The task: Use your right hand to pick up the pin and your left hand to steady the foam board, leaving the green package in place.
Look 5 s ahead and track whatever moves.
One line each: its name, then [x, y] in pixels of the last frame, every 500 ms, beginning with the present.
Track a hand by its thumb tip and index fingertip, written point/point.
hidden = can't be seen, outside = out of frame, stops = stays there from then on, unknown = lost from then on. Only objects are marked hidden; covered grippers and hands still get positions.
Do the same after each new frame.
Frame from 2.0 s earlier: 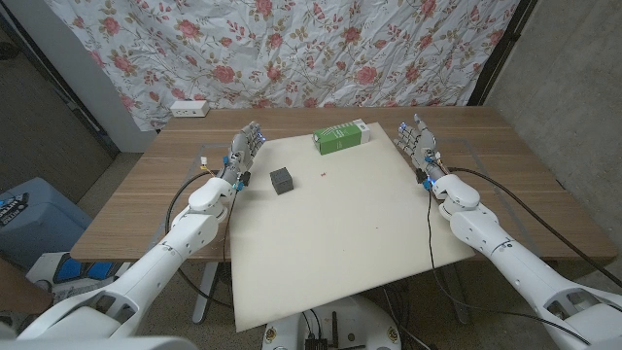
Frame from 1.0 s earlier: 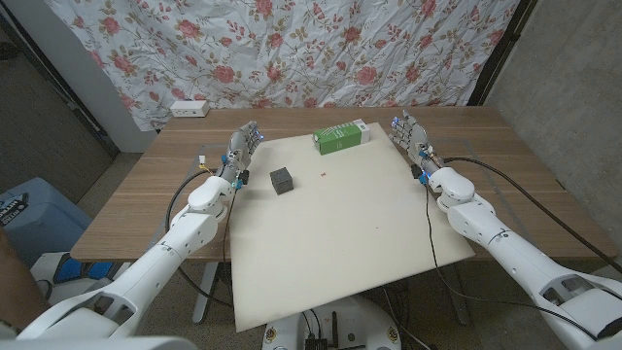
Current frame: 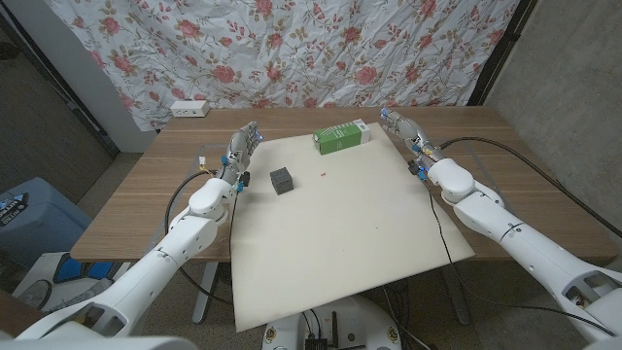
left robot hand: [253, 122]/[257, 126] [253, 122]/[257, 127] [252, 123]/[256, 128] [250, 124]/[254, 129] [248, 124]/[252, 129] [246, 124]/[251, 129] [244, 125]/[249, 129] stops
right robot hand: [388, 112]/[383, 111] [375, 116]/[374, 111] [361, 121]/[365, 111] [352, 129]/[355, 113] [344, 136]/[347, 116] [342, 141]/[342, 120] [339, 146]/[336, 124] [336, 151]/[331, 130] [333, 158]/[324, 138] [329, 164]/[320, 145] [325, 168]/[318, 151]

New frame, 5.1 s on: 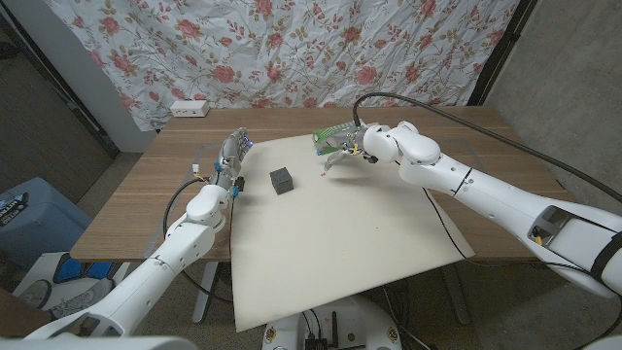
right robot hand: [325, 169]/[318, 153] [324, 173]/[317, 158] [324, 176]/[317, 163] [325, 177]/[318, 167] [325, 178]/[318, 169] [325, 178]/[318, 170] [325, 178]/[319, 172] stops

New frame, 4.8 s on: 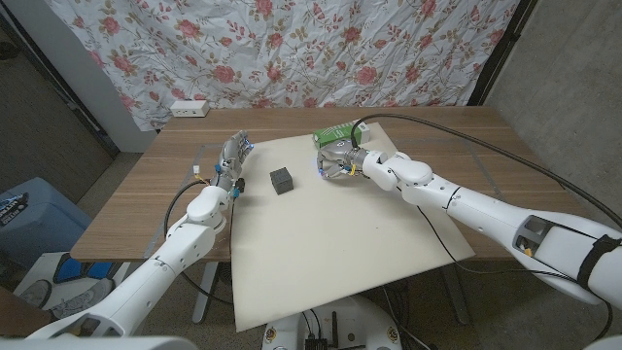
small red pin: [324, 174] [324, 175] [325, 175] [326, 174] [328, 173] [327, 169] [327, 165] [329, 161] [332, 157] [337, 152] [342, 149]
left robot hand: [242, 130]/[247, 135] [242, 130]/[247, 135] [242, 130]/[247, 135] [243, 130]/[248, 135] [244, 130]/[249, 135] [246, 130]/[251, 134] [251, 128]/[254, 131] [258, 126]/[260, 128] [268, 126]/[269, 124] [283, 126]/[280, 121] [298, 129]/[292, 122]
right robot hand: [326, 177]/[322, 175] [326, 176]/[322, 175] [326, 176]/[323, 175] [328, 175]/[324, 174] [329, 174]/[326, 172] [328, 170]/[325, 168] [328, 166]/[326, 164] [329, 162]/[328, 159] [332, 157]/[331, 155] [337, 153]/[336, 150] [343, 150]/[341, 147]

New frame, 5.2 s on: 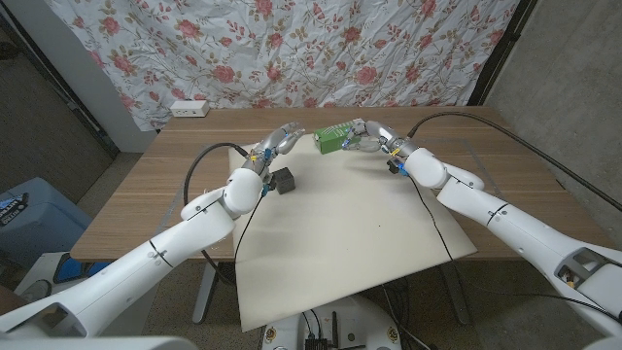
left robot hand: [304, 130]/[296, 123] [315, 138]/[307, 130] [326, 146]/[316, 137] [334, 155]/[322, 145] [339, 164]/[327, 153] [341, 172]/[330, 162] [341, 178]/[330, 167] stops

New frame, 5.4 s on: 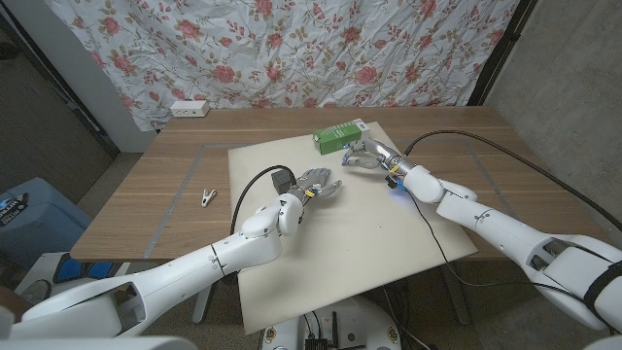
small red pin: [344, 163] [346, 166] [348, 171] [350, 173] stops
right robot hand: [344, 164]/[343, 161] [346, 167]/[345, 164] [348, 172]/[347, 169] [350, 174]/[348, 172] stops

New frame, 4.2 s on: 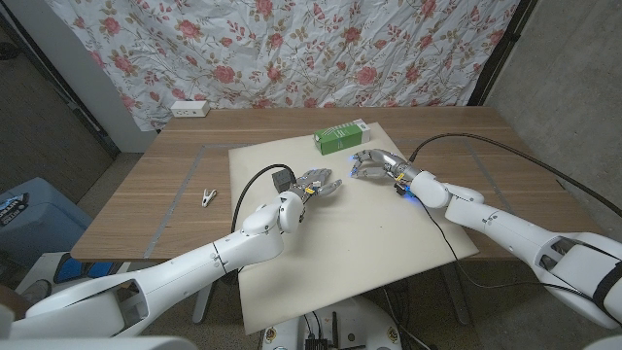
right robot hand: [354, 176]/[352, 174] [354, 176]/[352, 174] [354, 176]/[353, 173] [355, 176]/[354, 173] [354, 176]/[353, 173] [354, 176]/[352, 173] [353, 177]/[350, 172] [353, 178]/[349, 169] [352, 178]/[348, 167] [351, 178]/[347, 165] [351, 177]/[346, 162]

